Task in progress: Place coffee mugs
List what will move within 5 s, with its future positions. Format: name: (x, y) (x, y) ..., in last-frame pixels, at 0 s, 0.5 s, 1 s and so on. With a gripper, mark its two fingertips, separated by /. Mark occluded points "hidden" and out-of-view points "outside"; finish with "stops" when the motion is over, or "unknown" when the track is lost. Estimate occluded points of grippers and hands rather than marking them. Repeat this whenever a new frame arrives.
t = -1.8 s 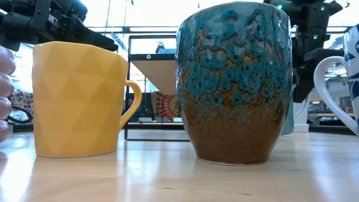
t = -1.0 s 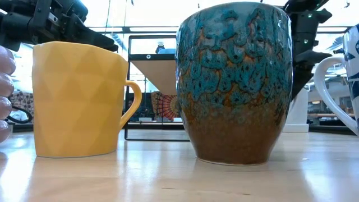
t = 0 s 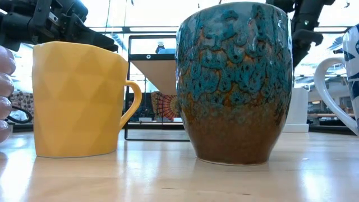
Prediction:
robot's right gripper: (281, 73)/(280, 73) (268, 47)/(268, 47) (253, 42)/(253, 42) (238, 47)/(238, 48) (225, 58)/(225, 58) (221, 58)/(220, 58) (219, 55)/(219, 57) (220, 51)/(219, 54) (221, 44)/(220, 49) (220, 42)/(219, 47) (214, 40)/(215, 45)

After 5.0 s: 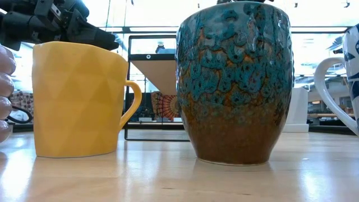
robot's left gripper: (118, 44)/(114, 37) (118, 44)/(114, 37) (118, 44)/(114, 37) (119, 44)/(115, 38) (119, 44)/(115, 38) (119, 44)/(115, 38) (121, 32)/(118, 25) (93, 31)/(83, 23) (62, 1)/outside outside outside
robot's right gripper: (214, 40)/(215, 45) (212, 39)/(213, 43) (215, 33)/(216, 37) (222, 57)/(223, 58) (216, 70)/(216, 71) (213, 69)/(213, 70) (220, 57)/(220, 58) (234, 19)/(235, 22) (241, 9)/(242, 14) (239, 21)/(239, 24) (239, 22)/(236, 25)

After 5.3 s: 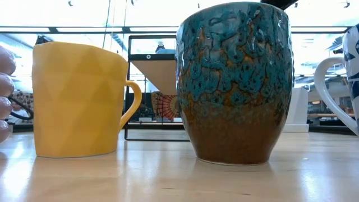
pink ribbed mug: (5, 93) (5, 93) (5, 93) (5, 93) (5, 93) (9, 94) (14, 95) (23, 65) (50, 41) (86, 35) (119, 31)
robot's left gripper: outside outside outside outside outside outside outside outside (12, 35)/(12, 34) (67, 31)/(67, 30) (109, 30)/(108, 29)
robot's right gripper: (239, 20)/(236, 25) (240, 18)/(236, 23) (240, 18)/(236, 23) (240, 21)/(236, 26) (238, 21)/(234, 26) (238, 19)/(234, 24) (238, 19)/(234, 24) (238, 20)/(234, 24) (237, 18)/(233, 23) (236, 17)/(232, 22) (228, 5)/(225, 11)

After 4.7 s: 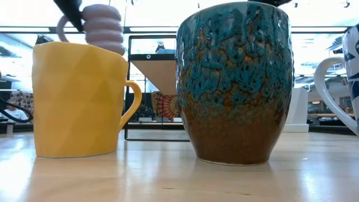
pink ribbed mug: (100, 34) (133, 29) (149, 40) (156, 47) (161, 51) (165, 53) stops
robot's left gripper: (82, 32)/(82, 31) (121, 32)/(120, 30) (135, 45)/(134, 44) (145, 49)/(144, 48) (146, 56)/(145, 55) (149, 56)/(147, 54) (149, 56)/(147, 56) (149, 51)/(147, 50) (149, 43)/(146, 41) (147, 12)/(145, 7) (130, 19)/(125, 14)
robot's right gripper: (232, 11)/(228, 16) (229, 7)/(227, 14) (226, 4)/(225, 11) (226, 3)/(225, 11) (226, 3)/(225, 11) (226, 3)/(225, 12) (226, 3)/(225, 11) (226, 3)/(225, 12) (226, 2)/(225, 11) (226, 2)/(225, 11) outside/(227, 2)

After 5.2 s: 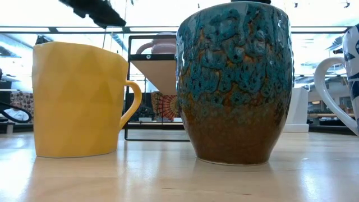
robot's left gripper: (125, 24)/(118, 17) (113, 58)/(105, 51) (112, 64)/(105, 56) (117, 60)/(112, 53) (118, 61)/(115, 55) (118, 61)/(116, 56) (120, 61)/(118, 58) (125, 51)/(125, 48) (124, 47)/(119, 40) (122, 48)/(118, 37) (122, 49)/(118, 37)
robot's right gripper: outside (219, 2)/(219, 11) (200, 12)/(201, 21) (194, 14)/(195, 22) (186, 35)/(189, 40) (207, 13)/(209, 19) (266, 2)/(262, 17) (322, 0)/(309, 21) (314, 3)/(292, 23) outside/(294, 3) outside/(316, 8)

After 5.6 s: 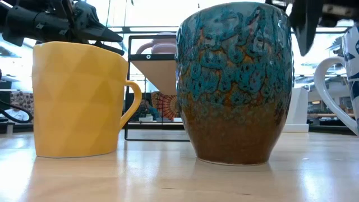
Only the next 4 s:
robot's left gripper: (123, 51)/(121, 38) (123, 52)/(121, 39) (122, 57)/(120, 45) stops
robot's right gripper: (336, 57)/(304, 50) (337, 64)/(304, 55) (325, 73)/(297, 66) (308, 74)/(295, 72) (301, 82)/(301, 82) (319, 50)/(307, 51) (308, 12)/(292, 18) (314, 64)/(297, 68) (337, 73)/(320, 77)

